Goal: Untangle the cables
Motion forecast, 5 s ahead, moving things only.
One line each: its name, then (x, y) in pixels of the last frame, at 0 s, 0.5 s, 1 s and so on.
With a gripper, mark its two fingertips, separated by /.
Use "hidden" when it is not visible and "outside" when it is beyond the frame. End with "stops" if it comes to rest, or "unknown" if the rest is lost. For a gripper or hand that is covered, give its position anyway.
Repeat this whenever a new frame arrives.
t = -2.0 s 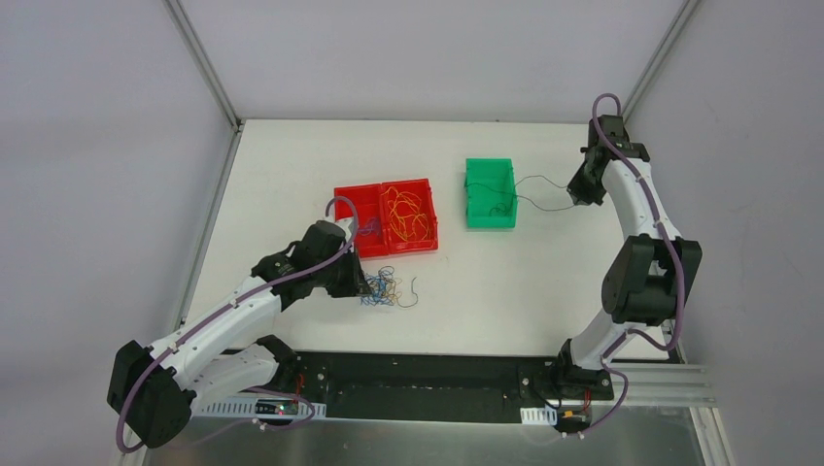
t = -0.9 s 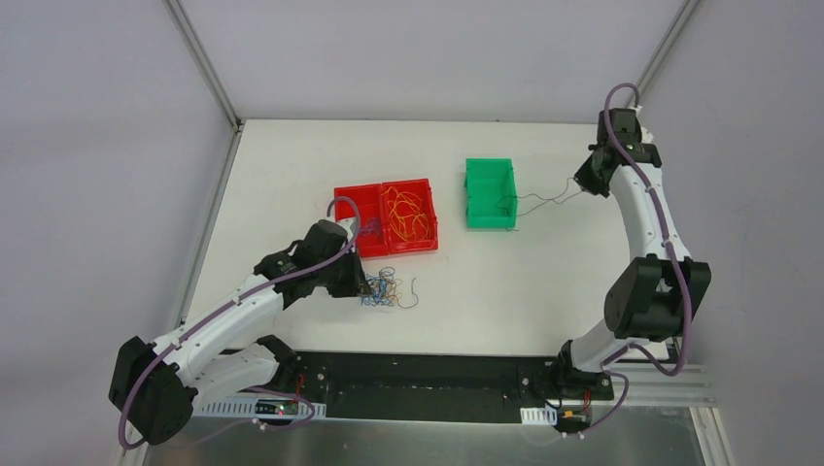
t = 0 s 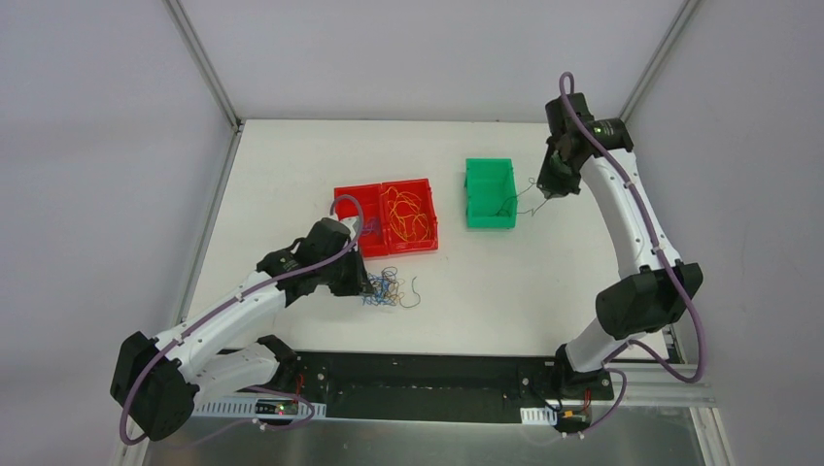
thin black cable: (520, 202) (523, 206) (519, 196) (537, 177) (541, 168) (520, 168) (497, 168) (500, 174) (514, 184) (506, 189) (495, 193)
robot's right gripper: (551, 195)/(551, 195) (550, 204)/(550, 204) (528, 171)/(528, 171) (532, 154)/(532, 154) (581, 141)/(581, 141) (555, 143)/(555, 143) (525, 145)/(525, 145) (539, 148)/(539, 148) (570, 171)/(570, 171) (550, 178)/(550, 178) (504, 184)/(504, 184)

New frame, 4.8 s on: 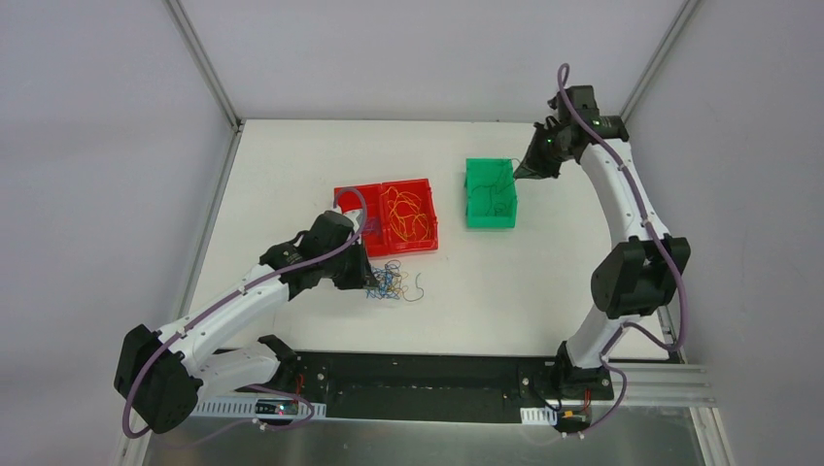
thin blue cable: (381, 282) (381, 282) (381, 282) (381, 282) (381, 282) (399, 278) (413, 276) (421, 275) (422, 270) (410, 264) (386, 262)
thin blue cable: (385, 281) (385, 281) (385, 281) (385, 281) (385, 281) (403, 278) (418, 276) (426, 275) (428, 270) (424, 264) (409, 264)
thin black cable: (399, 282) (399, 282) (399, 282) (399, 282) (399, 282) (414, 277) (426, 276) (432, 277) (435, 272) (441, 265) (448, 263)
thin black cable: (386, 279) (386, 279) (386, 279) (386, 279) (386, 279) (405, 275) (421, 274) (428, 274) (431, 269) (430, 265) (420, 265)
thin yellow cable: (398, 283) (398, 283) (398, 283) (398, 283) (398, 283) (415, 278) (428, 276) (435, 278) (438, 273) (437, 265) (430, 260)
robot's left gripper: (378, 283)/(378, 283) (378, 282)/(378, 282) (378, 282)/(378, 282) (378, 283)/(378, 283) (378, 283)/(378, 283) (394, 282)/(394, 282) (410, 275)/(410, 275) (417, 279)/(417, 279) (421, 271)/(421, 271) (383, 250)/(383, 250) (332, 266)/(332, 266)
robot's right gripper: (517, 175)/(517, 175) (507, 200)/(507, 200) (492, 197)/(492, 197) (486, 207)/(493, 207) (486, 173)/(507, 175) (449, 249)/(469, 247) (434, 297)/(453, 285) (437, 306)/(453, 290) (445, 297)/(447, 295) (462, 283)/(462, 283) (563, 254)/(563, 254)

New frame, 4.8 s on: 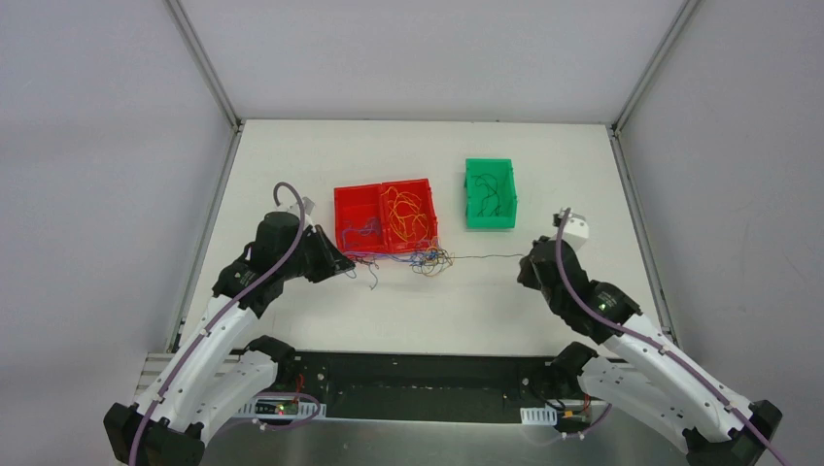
thin blue cable: (395, 260) (366, 267) (361, 268) (368, 263) (368, 258) (366, 253) (365, 240) (347, 247) (342, 260) (359, 262) (376, 265)
thin blue cable: (418, 261) (389, 270) (372, 271) (374, 268) (373, 267) (379, 261) (398, 245) (402, 260) (414, 277) stops
thin black cable: (449, 260) (447, 271) (424, 275) (413, 275) (415, 272) (431, 267) (472, 256) (508, 272) (524, 275) (506, 281) (508, 289)
thin black cable: (429, 263) (402, 270) (378, 272) (376, 271) (378, 269) (390, 263) (423, 247) (425, 258) (435, 279) (427, 274) (422, 271)
thin yellow cable: (436, 257) (415, 265) (393, 270) (392, 269) hidden hidden (438, 238) (440, 258) (452, 281) (446, 276) (444, 273)
robot's left gripper: (352, 261)/(352, 261) (293, 267)/(293, 267) (348, 264)/(348, 264) (365, 237)/(365, 237) (360, 244)/(360, 244) (358, 242)/(358, 242) (322, 236)/(323, 236) (258, 235)/(258, 235) (251, 234)/(251, 234) (338, 235)/(339, 235) (368, 246)/(368, 246)
robot's right gripper: (524, 260)/(524, 260) (589, 268)/(589, 268) (482, 261)/(506, 265) (423, 295)/(445, 279) (379, 302)/(398, 283) (394, 291)/(395, 290) (482, 260)/(482, 260) (573, 280)/(573, 280) (584, 265)/(585, 266) (496, 253)/(514, 261) (409, 261)/(427, 252)

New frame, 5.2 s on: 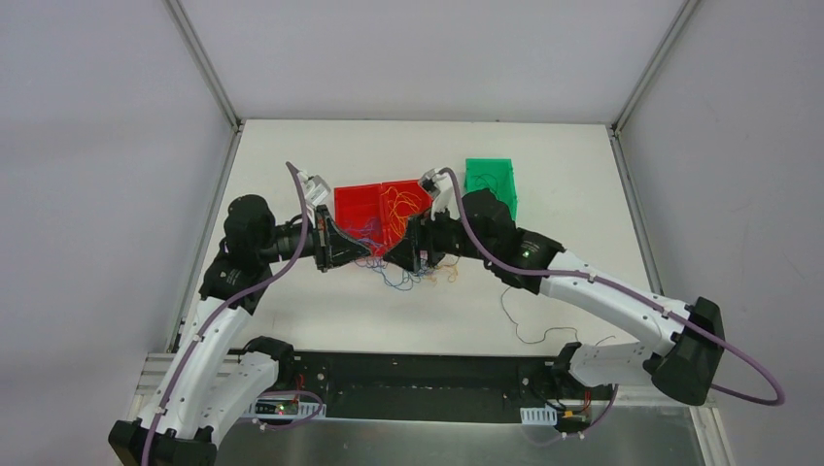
thin blue cable: (385, 266) (398, 257) (411, 248) (416, 217) (418, 191) (423, 182) (403, 176) (364, 181) (361, 206) (360, 227) (360, 232)
thin black cable: (420, 270) (417, 278) (413, 285) (418, 276) (421, 266) (405, 269) (393, 270) stops
robot's left gripper: (372, 248)/(372, 248) (375, 249)/(376, 252) (367, 241)/(380, 252) (375, 248)/(389, 259) (381, 244)/(403, 258) (401, 233)/(417, 246) (321, 225)/(357, 231) (275, 235)/(318, 238) stops
robot's right gripper: (384, 255)/(401, 242) (380, 247)/(380, 247) (425, 235)/(425, 235) (418, 194)/(418, 194) (427, 170)/(427, 170) (435, 165)/(435, 165) (416, 158)/(416, 158) (371, 161)/(371, 161) (370, 176)/(370, 176) (365, 236)/(365, 236) (369, 222)/(369, 222)

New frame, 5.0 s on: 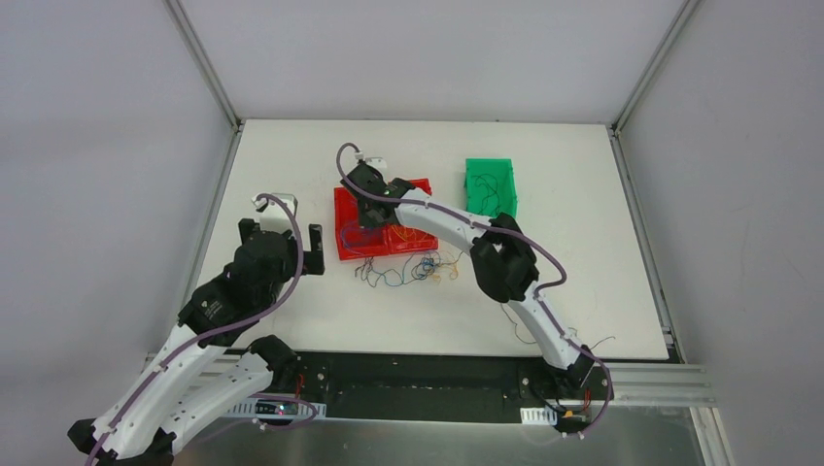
thin blue cable: (413, 270) (413, 270) (413, 270) (413, 270) (413, 270) (413, 270) (410, 270) (411, 270) (451, 261) (446, 262) (373, 278)
thin black cable: (509, 292) (509, 292) (509, 292) (509, 292) (509, 292) (509, 292) (509, 292) (509, 292) (521, 293) (516, 292) (478, 296)
thin black cable: (393, 270) (393, 270) (393, 270) (393, 270) (393, 270) (393, 270) (387, 261) (373, 250) (347, 241) (347, 241) (361, 257)
thin yellow cable: (443, 270) (443, 270) (443, 270) (443, 270) (443, 270) (443, 270) (441, 270) (440, 270) (482, 268) (472, 270) (408, 286)
robot's left gripper: (276, 238)/(319, 242) (285, 239)/(328, 246) (325, 252)/(361, 268) (350, 258)/(377, 274) (360, 265)/(377, 276) (367, 268)/(367, 268) (355, 245)/(356, 246) (323, 232)/(323, 232) (251, 226)/(251, 226) (263, 229)/(263, 229) (319, 227)/(319, 227)
robot's right gripper: (370, 222)/(370, 222) (370, 231)/(380, 230) (384, 211)/(413, 209) (429, 257)/(458, 255) (438, 251)/(466, 250) (443, 259)/(471, 259) (427, 264)/(453, 266) (431, 264)/(448, 266) (486, 264)/(495, 268) (504, 246)/(527, 258) (472, 251)/(498, 258)

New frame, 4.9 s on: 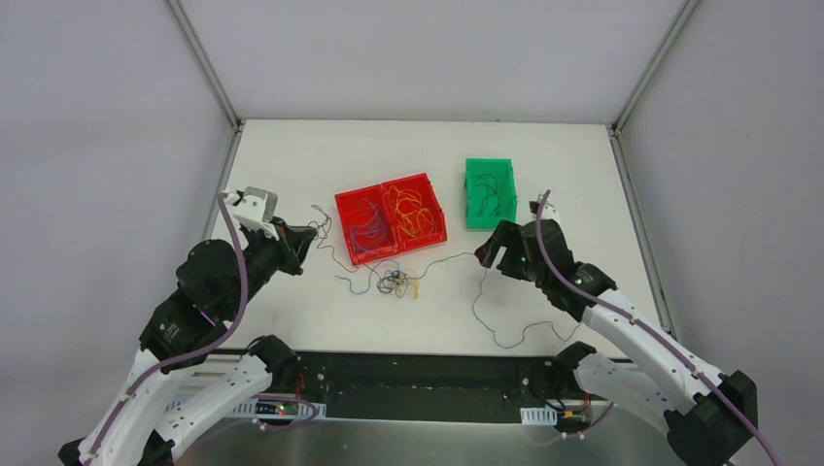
thin blue cable: (373, 278) (373, 278) (373, 278) (424, 262) (478, 256) (512, 279) (492, 291) (472, 299) (467, 301) (456, 301) (439, 295)
thin black cable: (478, 296) (478, 296) (478, 296) (495, 293) (509, 291) (505, 292) (494, 296) (485, 299) (483, 299) (476, 300) (461, 300)
thin black cable: (360, 257) (363, 257) (362, 257) (364, 246) (363, 240) (360, 252) (372, 257) (375, 252) (378, 250) (388, 257) (404, 268)
thin yellow cable: (408, 286) (408, 286) (408, 286) (446, 272) (484, 265) (491, 285) (466, 292) (449, 295) (445, 295) (433, 292) (411, 282)
robot's left gripper: (315, 227)/(315, 227) (327, 228)/(327, 228) (321, 229)/(321, 229) (318, 228)/(318, 228) (278, 218)/(278, 218) (229, 226)/(229, 226) (312, 227)/(312, 227) (322, 208)/(323, 208) (316, 202)/(316, 202) (361, 234)/(361, 234) (378, 234)/(395, 242)
robot's right gripper: (477, 251)/(502, 259) (436, 265)/(455, 265) (399, 271)/(417, 267) (400, 277)/(400, 277) (518, 243)/(518, 243) (574, 270)/(574, 270) (524, 247)/(541, 261) (434, 268)/(450, 260) (393, 267)/(394, 266) (387, 233)/(387, 233) (396, 224)/(396, 224)

